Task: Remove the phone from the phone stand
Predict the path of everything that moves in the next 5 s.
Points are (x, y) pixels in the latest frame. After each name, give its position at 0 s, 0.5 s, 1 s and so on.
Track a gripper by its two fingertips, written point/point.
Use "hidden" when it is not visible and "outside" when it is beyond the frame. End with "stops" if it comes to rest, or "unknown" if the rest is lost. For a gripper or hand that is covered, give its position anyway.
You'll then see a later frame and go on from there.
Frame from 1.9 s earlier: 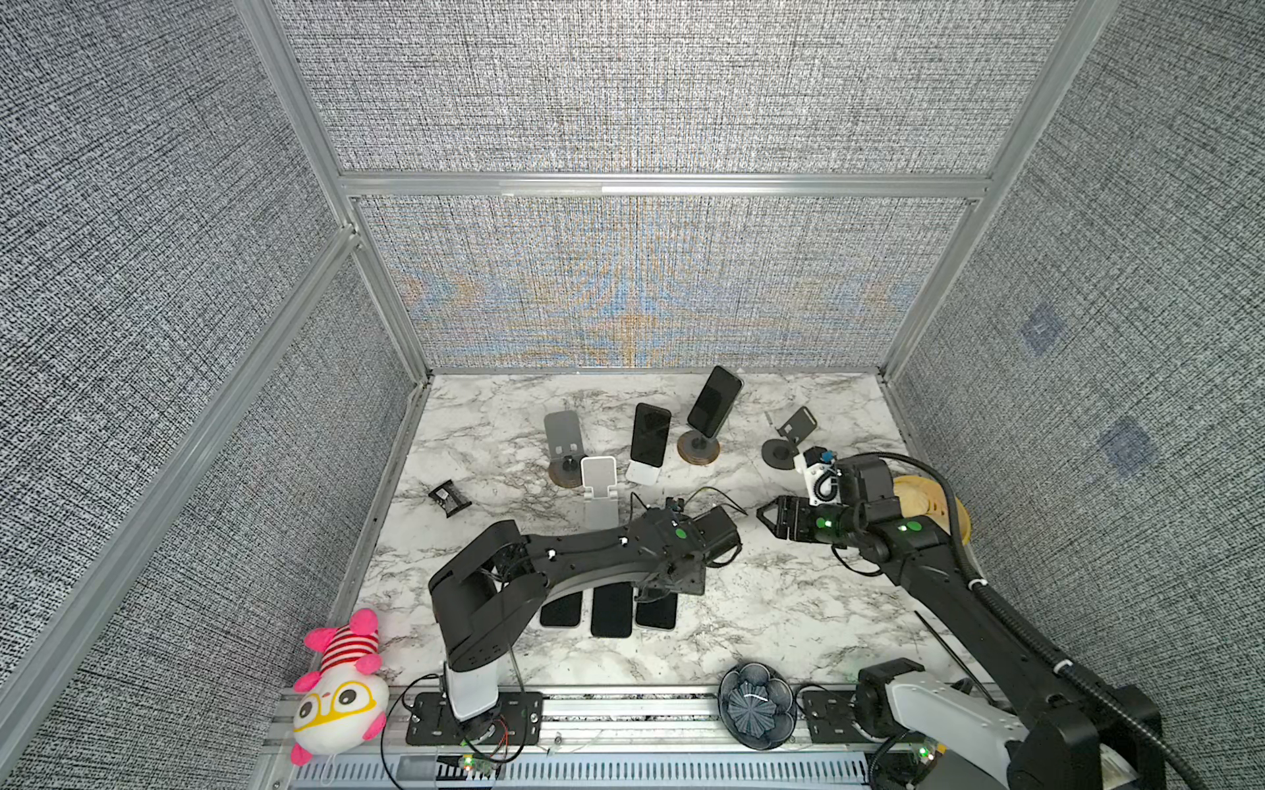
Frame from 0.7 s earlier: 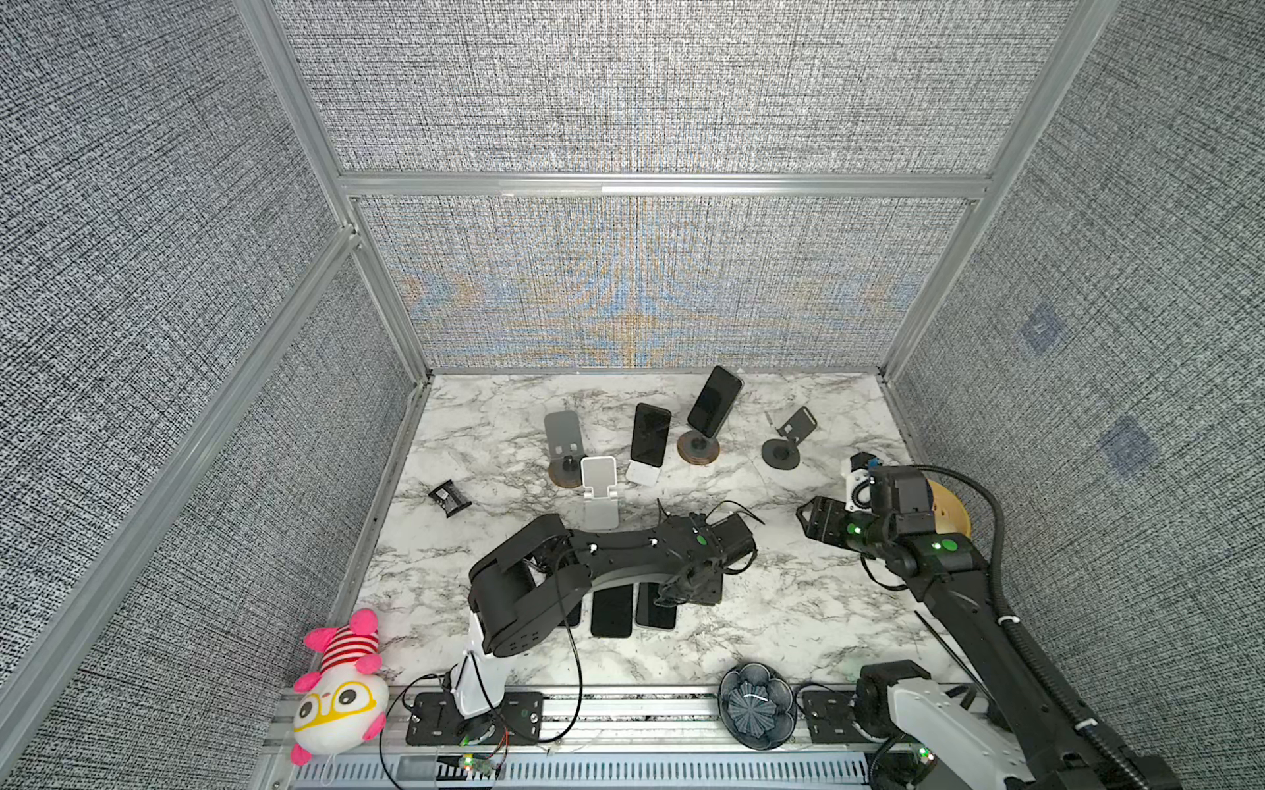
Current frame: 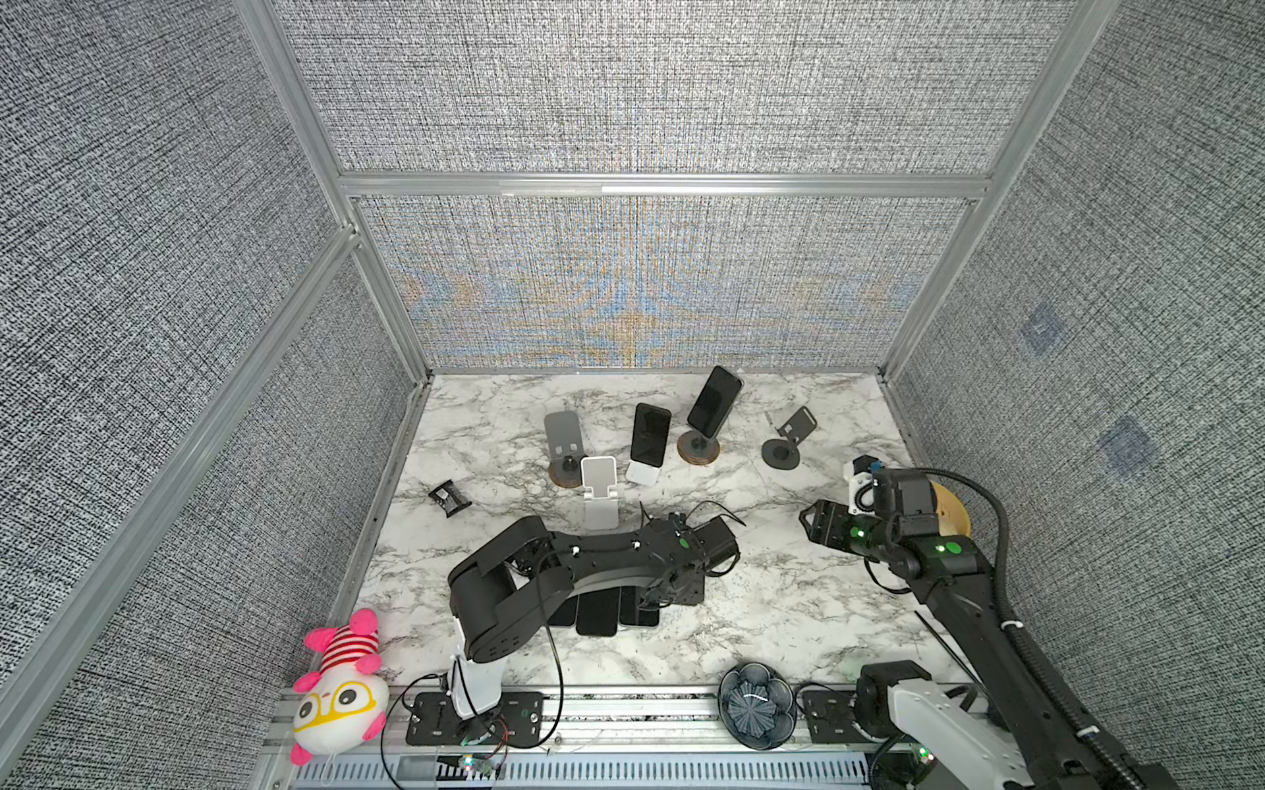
robot's left gripper: (662, 591)/(683, 593) (659, 550)/(704, 557) (633, 454)/(683, 470) (633, 420)/(678, 435) (633, 428)/(676, 442) (629, 429)/(672, 440) (632, 435)/(668, 443) (634, 434)/(666, 441) (635, 432)/(667, 439) (640, 416)/(674, 423) (650, 438)/(687, 445)

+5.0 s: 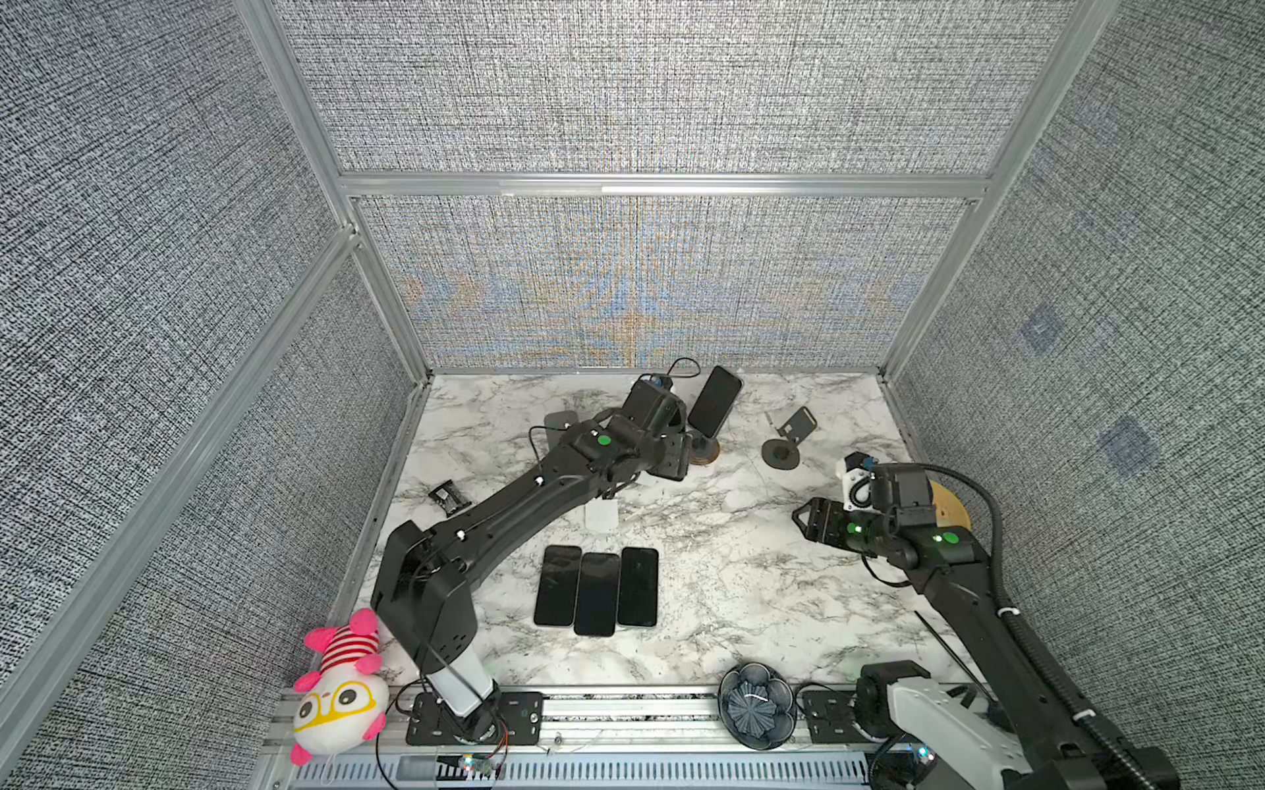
black smartphone: (668, 448) (676, 515) (682, 571) (684, 583) stops
robot's left gripper: (649, 442)/(687, 450) (655, 534)/(696, 538) (660, 578)/(700, 579) (664, 588)/(703, 591) (660, 593)/(698, 596) (661, 593)/(699, 597) (662, 592)/(700, 596) (660, 592)/(701, 596) (661, 589)/(702, 594) (655, 567)/(697, 574) (639, 517)/(682, 523)
robot's right gripper: (795, 515)/(826, 523) (796, 520)/(827, 529) (796, 524)/(828, 532) (792, 526)/(824, 535) (791, 526)/(823, 534) (791, 526)/(822, 535) (791, 527)/(822, 535) (791, 528)/(822, 536) (790, 531)/(821, 540) (756, 565)/(778, 570) (727, 578)/(734, 579)

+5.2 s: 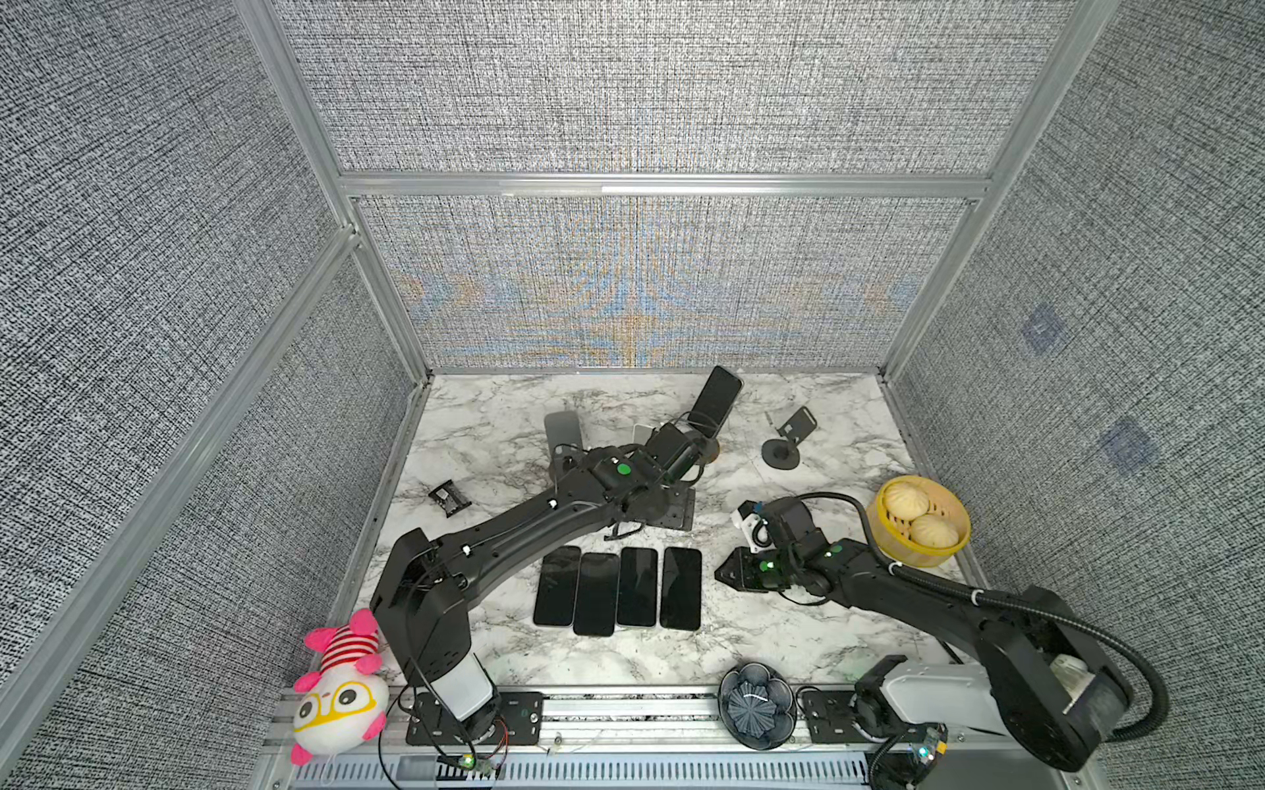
robot's left gripper: (644, 507)/(686, 513) (647, 485)/(689, 491) (649, 479)/(690, 486) (653, 469)/(696, 476) (670, 428)/(717, 443) (684, 402)/(723, 423) (693, 398)/(726, 423) (703, 391)/(733, 417) stops
robot's right gripper: (716, 575)/(722, 576) (702, 580)/(708, 581) (691, 580)/(697, 581) (691, 571)/(699, 571) (724, 555)/(737, 556) (748, 559)/(764, 562) (750, 562)/(772, 567) stops

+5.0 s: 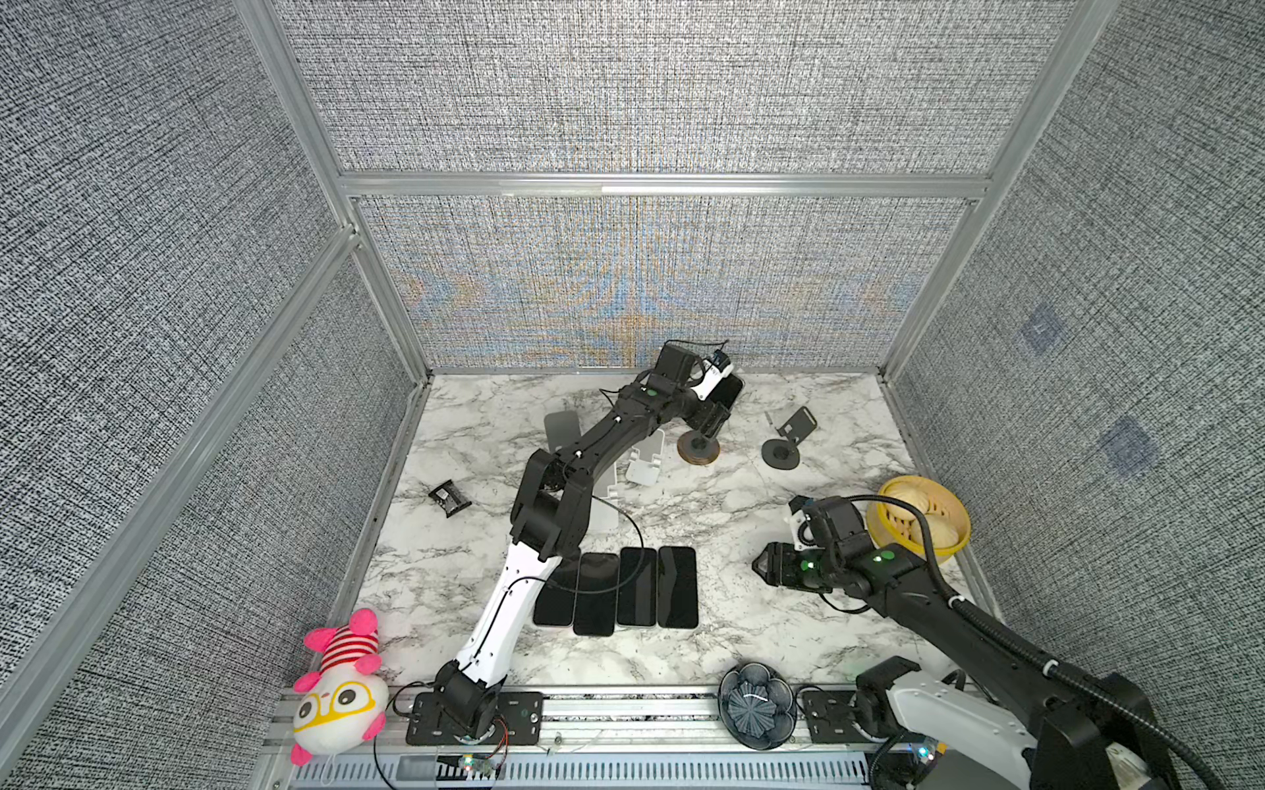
black smartphone: (714, 401) (711, 399) (707, 396) (714, 413) (715, 462) (721, 541) (727, 567) (725, 584) stops
robot's left gripper: (706, 395)/(728, 414) (703, 392)/(725, 411) (701, 388)/(725, 406) (701, 408)/(730, 422) (700, 465)/(735, 466) (703, 545)/(740, 542) (708, 568)/(746, 567) (706, 588)/(744, 588) (703, 593)/(741, 592) (703, 594)/(743, 593) (710, 583)/(754, 584)

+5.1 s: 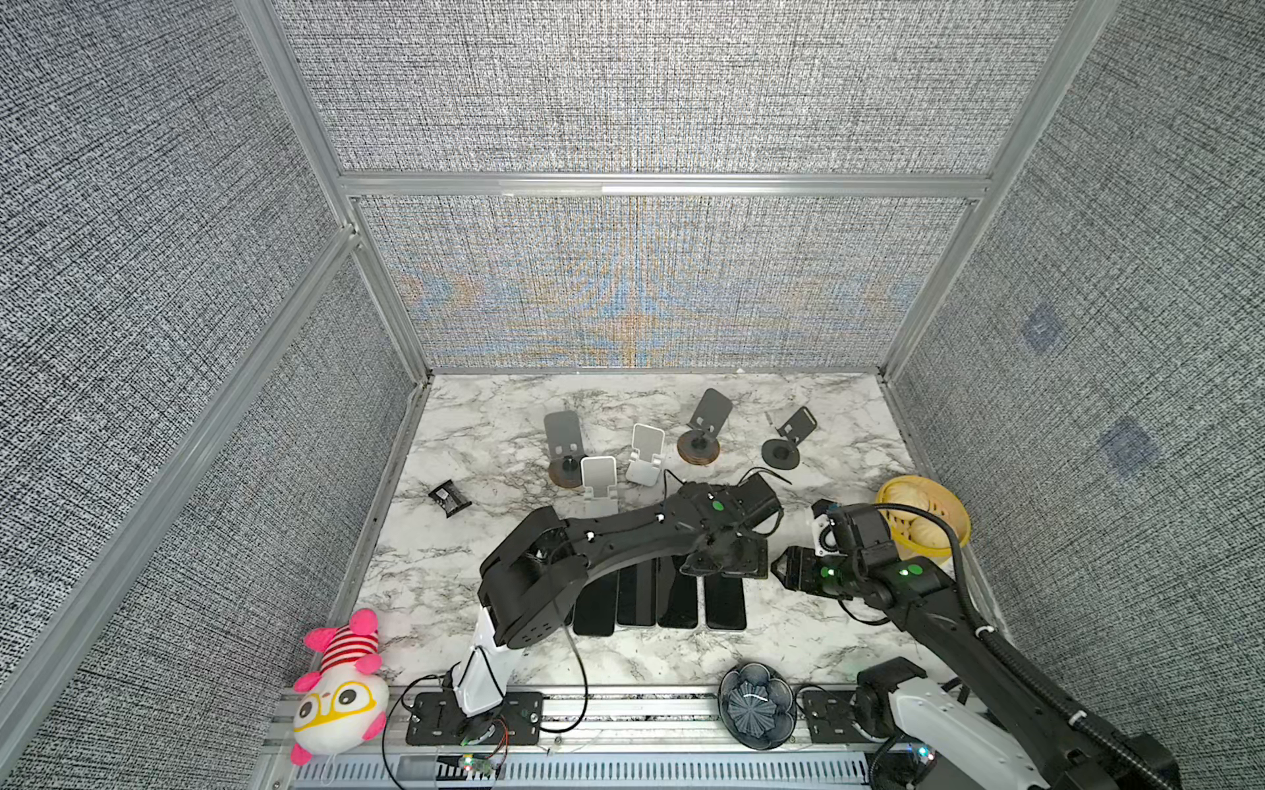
robot's left gripper: (715, 569)/(759, 572) (652, 537)/(693, 535) (591, 515)/(630, 509) (574, 521)/(612, 513) (580, 523)/(617, 514) (576, 517)/(613, 507) (563, 497)/(598, 483) (492, 488)/(541, 472) (442, 489)/(493, 475) (439, 477)/(488, 467) (448, 478)/(497, 468)
robot's right gripper: (772, 568)/(800, 574) (756, 587)/(776, 591) (743, 589)/(758, 592) (733, 587)/(745, 589) (725, 585)/(737, 587) (730, 568)/(744, 569) (745, 533)/(786, 533) (779, 511)/(829, 509) (798, 515)/(849, 510) (799, 496)/(849, 489) (804, 480)/(855, 476)

